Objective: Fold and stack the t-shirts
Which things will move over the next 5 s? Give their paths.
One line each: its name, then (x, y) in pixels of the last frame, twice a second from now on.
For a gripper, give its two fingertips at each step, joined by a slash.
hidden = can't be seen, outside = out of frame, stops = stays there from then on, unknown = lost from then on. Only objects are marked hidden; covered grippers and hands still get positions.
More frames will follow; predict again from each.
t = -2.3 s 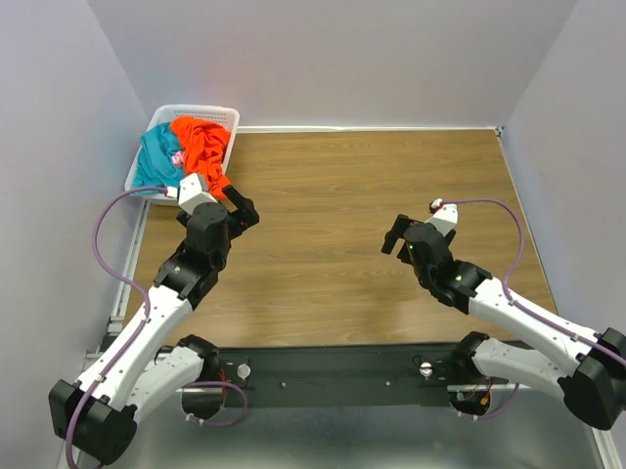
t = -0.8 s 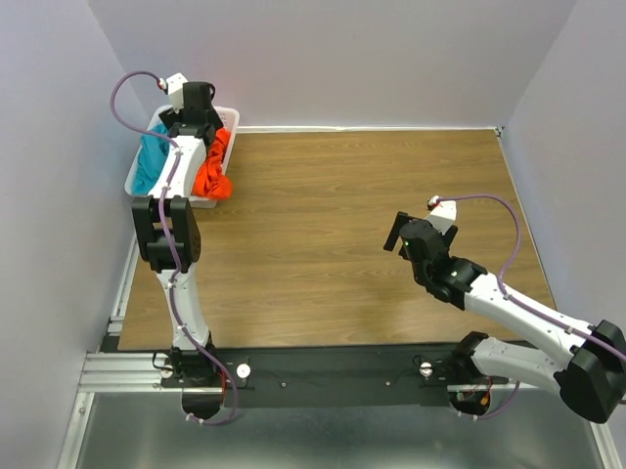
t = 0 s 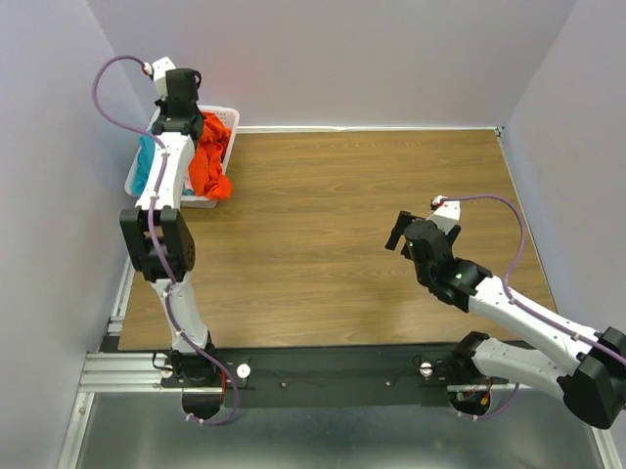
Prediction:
orange t-shirt: (203, 152) (226, 100) (311, 198) (329, 235) (330, 240) (332, 239) (330, 239) (328, 237) (328, 235) (328, 234) (338, 237)
robot's left gripper: (181, 117)/(181, 117) (203, 38)/(203, 38) (292, 138)/(300, 139) (274, 214)/(304, 209) (267, 256)/(294, 247) (268, 263)/(295, 253) (269, 264)/(296, 254) (312, 288)/(341, 287) (329, 291)/(355, 289) (331, 288)/(331, 288) (264, 248)/(264, 248)
robot's right gripper: (395, 229)/(427, 237) (405, 222)/(437, 233) (417, 207)/(450, 222) (376, 238)/(408, 240) (326, 280)/(355, 271) (315, 273)/(342, 266) (332, 265)/(333, 265) (358, 240)/(358, 240) (367, 244)/(367, 244) (369, 246)/(369, 246) (398, 223)/(398, 223)

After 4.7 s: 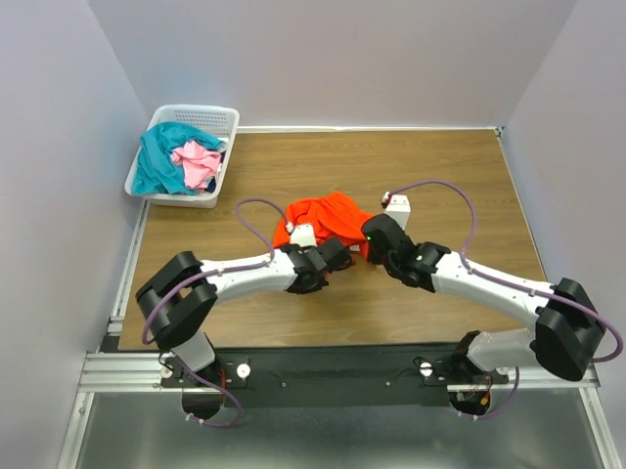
orange t-shirt: (329, 232) (344, 241) (330, 217) (332, 222) (342, 247) (349, 231) (350, 222) (360, 216) (362, 215) stops
robot's left gripper: (309, 283)/(309, 283) (243, 212)/(243, 212) (163, 170)/(163, 170) (141, 173)/(141, 173) (171, 164)/(171, 164) (239, 186)/(239, 186) (248, 152)/(248, 152) (257, 140)/(283, 129) (256, 168)/(286, 158) (273, 247)/(303, 240) (280, 252)/(308, 244)
robot's right gripper: (374, 244)/(374, 244) (417, 200)/(417, 200) (482, 171)/(482, 171) (507, 187)/(507, 187) (490, 185)/(490, 185) (452, 204)/(452, 204) (469, 187)/(470, 187) (445, 159)/(467, 167) (402, 179)/(434, 182) (338, 275)/(364, 264) (363, 272)/(364, 272)

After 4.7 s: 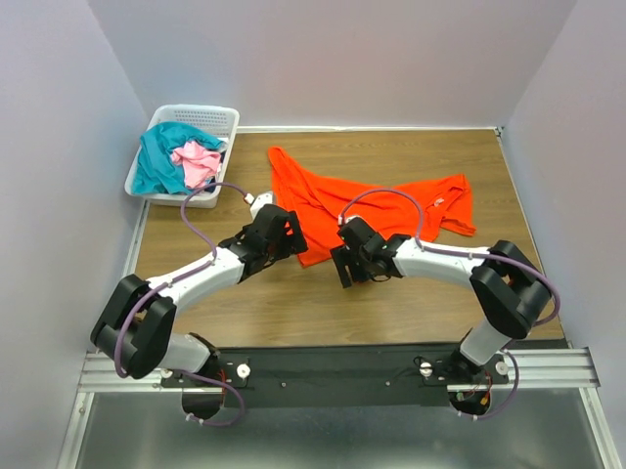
orange t-shirt: (362, 215) (358, 208) (358, 200) (359, 195) (359, 194) (353, 194) (345, 194) (334, 195) stops
robot's left gripper: (276, 249)/(305, 242) (280, 252)/(309, 244) (282, 258)/(310, 252) (290, 251)/(314, 248) (289, 262)/(314, 260) (302, 260)/(314, 258) (297, 259)/(297, 259) (256, 248)/(256, 248) stops
robot's right gripper: (343, 281)/(366, 272) (364, 249)/(365, 249) (396, 134)/(396, 134) (394, 109)/(396, 108) (392, 117)/(421, 110) (431, 142)/(464, 152) (433, 181)/(465, 194) (427, 243)/(457, 257) (413, 271)/(440, 282) (413, 260)/(435, 268) (420, 257)/(429, 261)

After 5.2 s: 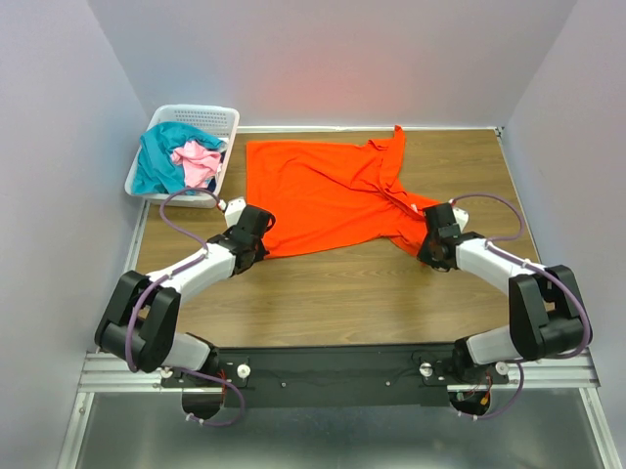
orange t-shirt: (334, 196) (335, 193) (339, 177) (353, 200) (364, 242) (357, 265) (355, 262) (354, 262) (350, 260) (345, 261) (342, 261)
robot's left gripper: (255, 252)/(255, 252) (252, 215)/(252, 215) (187, 120)/(187, 120) (126, 105)/(126, 105) (217, 105)/(217, 105) (250, 174)/(277, 165) (251, 178)/(279, 168) (261, 203)/(288, 195) (248, 217)/(275, 209) (236, 221)/(263, 211) (244, 213)/(272, 204)
robot's right gripper: (424, 259)/(425, 259) (437, 221)/(437, 221) (521, 125)/(521, 125) outside (514, 93)/(514, 93) (406, 171)/(436, 177) (413, 200)/(443, 211) (418, 234)/(447, 246) (401, 237)/(429, 248) (375, 232)/(403, 240) (419, 211)/(446, 226)

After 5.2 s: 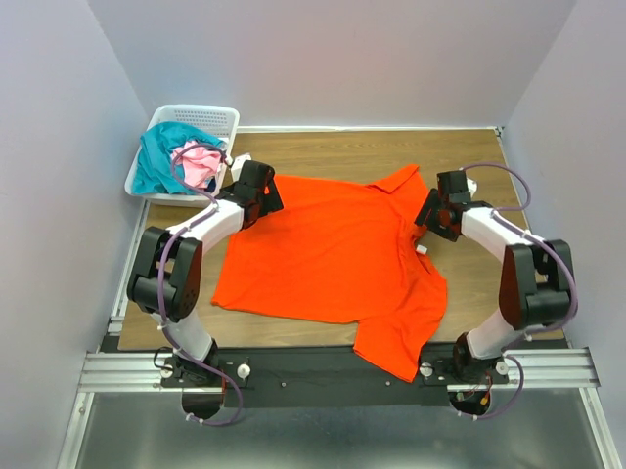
orange t-shirt: (342, 261) (342, 261) (338, 263) (338, 263) (338, 263) (345, 262) (350, 261) (351, 261) (352, 260) (360, 249) (368, 231)
robot's left gripper: (245, 213)/(273, 204) (247, 215)/(275, 205) (247, 216)/(275, 207) (248, 218)/(276, 209) (248, 219)/(276, 211) (248, 221)/(276, 213) (246, 225)/(274, 217) (248, 218)/(276, 210) (262, 187)/(290, 179) (268, 198)/(295, 193) (274, 182)/(300, 177)
robot's right gripper: (420, 223)/(441, 234) (422, 220)/(422, 220) (374, 219)/(385, 220) (374, 210)/(403, 214) (392, 228)/(411, 230) (415, 235)/(415, 235) (448, 237)/(464, 244) (448, 220)/(477, 236) (421, 219)/(448, 233) (420, 202)/(447, 214) (417, 174)/(442, 184)

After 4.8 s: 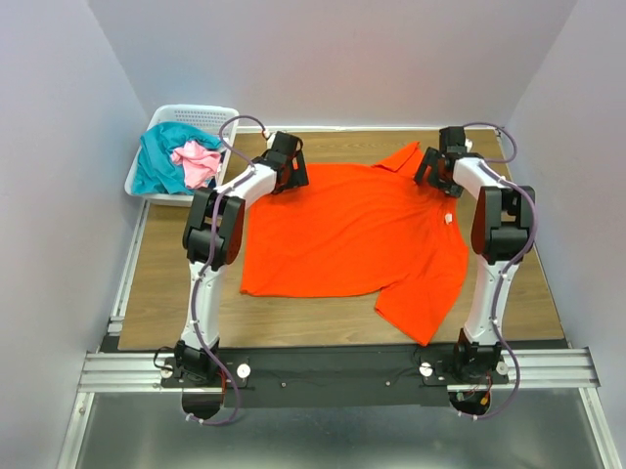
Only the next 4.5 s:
orange t-shirt: (367, 236) (370, 222) (370, 222) (370, 222) (370, 222) (370, 222) (368, 221) stops
robot's left gripper: (272, 188)/(298, 182) (273, 176)/(299, 171) (259, 194)/(289, 185) (244, 276)/(272, 264) (251, 284)/(265, 277) (258, 281)/(258, 281) (250, 274)/(250, 274) stops
robot's right gripper: (419, 184)/(444, 195) (416, 169)/(442, 178) (442, 178)/(471, 194) (439, 212)/(464, 232) (438, 214)/(463, 234) (438, 229)/(464, 249) (391, 278)/(423, 286) (402, 303)/(429, 311) (407, 312)/(424, 318) (414, 316)/(414, 316)

